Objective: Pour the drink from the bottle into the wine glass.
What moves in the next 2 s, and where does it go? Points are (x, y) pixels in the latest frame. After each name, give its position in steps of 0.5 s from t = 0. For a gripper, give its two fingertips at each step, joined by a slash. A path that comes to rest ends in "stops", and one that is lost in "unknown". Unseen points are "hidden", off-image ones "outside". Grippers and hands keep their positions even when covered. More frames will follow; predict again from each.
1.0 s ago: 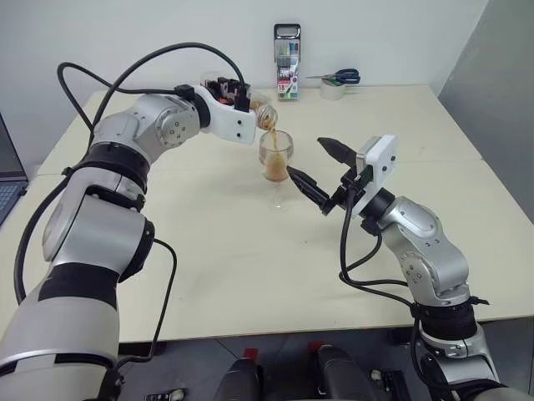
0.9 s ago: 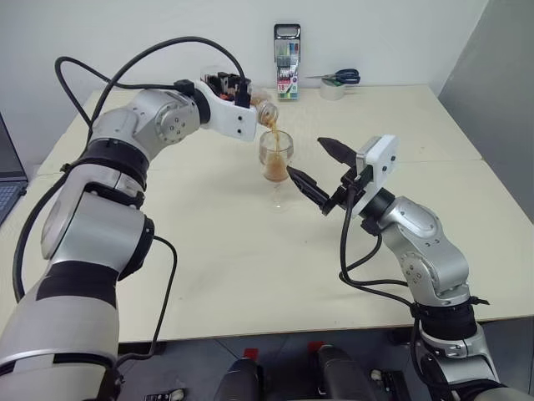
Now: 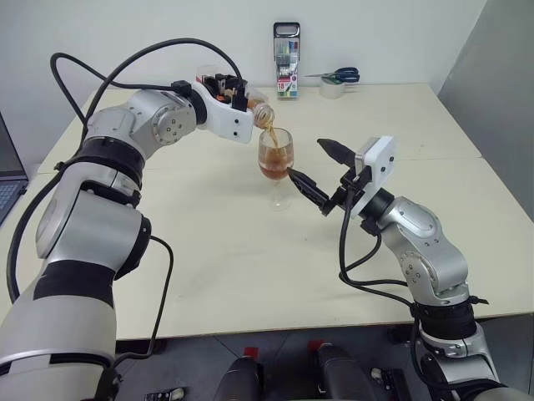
clear plastic drink bottle: (231, 90) (234, 87) (197, 108) (161, 143) (152, 174)
left gripper: (239, 79)/(227, 104) (240, 70)/(235, 97) (190, 100)/(206, 110) (145, 142)/(176, 138) (135, 173)/(166, 166)
right gripper: (286, 168)/(317, 140) (288, 169)/(317, 141) (290, 186)/(314, 153) (294, 215)/(311, 176) (295, 238)/(310, 195)

